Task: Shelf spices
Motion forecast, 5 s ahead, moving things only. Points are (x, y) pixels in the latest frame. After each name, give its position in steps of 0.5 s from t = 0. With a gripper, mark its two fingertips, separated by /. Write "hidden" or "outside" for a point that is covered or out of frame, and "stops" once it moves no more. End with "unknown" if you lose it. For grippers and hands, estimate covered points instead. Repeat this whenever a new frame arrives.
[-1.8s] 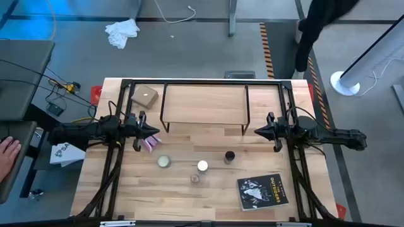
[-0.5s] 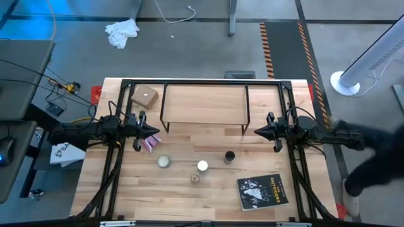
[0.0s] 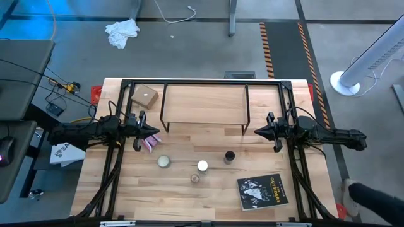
robot's left gripper: (159, 131)/(159, 131) (159, 131)/(159, 131) (159, 131)/(159, 131) (159, 131)/(159, 131) (159, 131)/(159, 131) (159, 131)/(159, 131) (159, 131)/(159, 131) (159, 131)/(159, 131) (159, 131)/(159, 131) (158, 129)/(158, 129) (154, 119)/(154, 119)

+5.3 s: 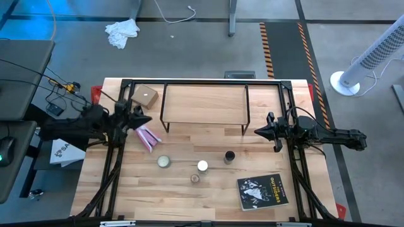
wooden shelf with black frame: (205, 106) (205, 106) (205, 106) (205, 106) (205, 106) (205, 106) (202, 110) (199, 115) (197, 121) (195, 127) (196, 131)
robot's left gripper: (153, 119)/(153, 119) (163, 88)/(163, 88) (160, 73)/(160, 73) (156, 62)/(156, 62) (173, 64)/(173, 64) (180, 73)/(180, 73) (181, 80)/(181, 80) (176, 89)/(176, 89) (171, 97)/(171, 97) (174, 103)/(174, 103) (177, 108)/(177, 108)
robot's right gripper: (254, 131)/(254, 131) (254, 131)/(254, 131) (269, 104)/(269, 104) (247, 73)/(247, 73) (237, 73)/(237, 73) (239, 79)/(239, 79) (236, 91)/(236, 91) (237, 92)/(237, 92) (230, 98)/(230, 98) (228, 102)/(228, 102) (228, 105)/(228, 105)

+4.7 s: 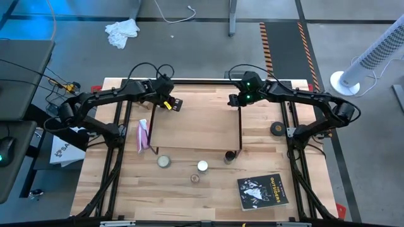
wooden shelf with black frame: (196, 129) (197, 133) (197, 133) (197, 133) (196, 133) (196, 133) (199, 133) (205, 133) (209, 133) stops
robot's left gripper: (175, 105)/(175, 105) (178, 110)/(178, 110) (167, 92)/(167, 92) (137, 137)/(137, 137) (142, 147)/(142, 147) (144, 134)/(144, 134) (131, 128)/(131, 128) (144, 132)/(144, 132) (143, 147)/(143, 147) (143, 151)/(143, 151) (145, 156)/(145, 156)
robot's right gripper: (227, 104)/(227, 104) (228, 104)/(228, 104) (232, 85)/(232, 85) (239, 84)/(239, 84) stops

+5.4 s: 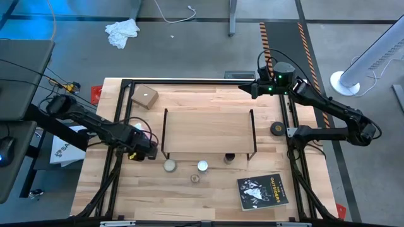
wooden shelf with black frame: (209, 133) (209, 133) (209, 133) (209, 133) (209, 133) (209, 133) (209, 130) (209, 124) stops
robot's left gripper: (140, 161)/(140, 161) (148, 144)/(148, 144) (147, 125)/(147, 125) (161, 123)/(161, 123) (162, 133)/(162, 133) (168, 166)/(168, 166) (170, 161)/(170, 161) (170, 149)/(170, 149) (169, 172)/(169, 172) (177, 168)/(177, 168) (181, 167)/(181, 167)
robot's right gripper: (238, 86)/(238, 86) (238, 86)/(238, 86) (244, 80)/(244, 80) (259, 119)/(259, 119) (253, 160)/(253, 160) (250, 164)/(250, 164) (252, 155)/(252, 155) (247, 147)/(247, 147) (250, 152)/(250, 152) (254, 156)/(254, 156) (253, 154)/(253, 154)

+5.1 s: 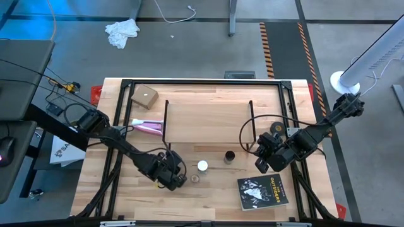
spice bottle with black cap: (229, 158) (229, 158) (229, 158) (229, 158) (229, 158) (229, 158) hidden hidden hidden (238, 171) (237, 173)
robot's left gripper: (180, 168)/(180, 168) (158, 164)/(158, 164) (151, 167)/(151, 167) (157, 161)/(157, 162) (157, 161)/(161, 166) (159, 162)/(165, 168) (159, 162)/(165, 169) (160, 162)/(166, 169) (164, 147)/(169, 153) (167, 136)/(171, 142) (171, 134)/(175, 141)
robot's right gripper: (253, 154)/(253, 154) (253, 153)/(253, 153) (257, 167)/(257, 167) (234, 177)/(233, 173) (230, 172)/(230, 159) (232, 165)/(233, 152) (228, 163)/(230, 151) (228, 165)/(229, 157) (237, 164)/(234, 155) (248, 168)/(243, 159) (249, 170)/(244, 161)

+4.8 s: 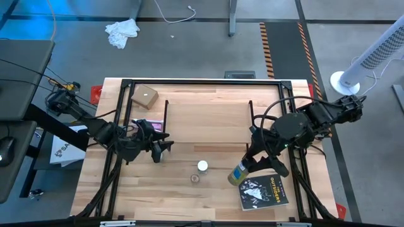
spice bottle with black cap: (239, 173) (234, 173) (232, 172) (232, 172) (233, 143) (244, 126) (242, 124) (241, 123) stops
robot's left gripper: (170, 135)/(174, 142) (173, 134)/(177, 141) (174, 132)/(178, 139) (174, 130)/(179, 138) (178, 125)/(182, 132) (181, 114)/(186, 120) (181, 107)/(186, 113) stops
robot's right gripper: (249, 170)/(244, 161) (246, 169)/(241, 160) (245, 168)/(239, 159) (245, 168)/(239, 158) (239, 144)/(239, 135) (246, 127)/(249, 119) (241, 126)/(243, 118) (243, 122)/(245, 114) (238, 125)/(241, 117) (237, 125)/(241, 115) (245, 121)/(249, 110)

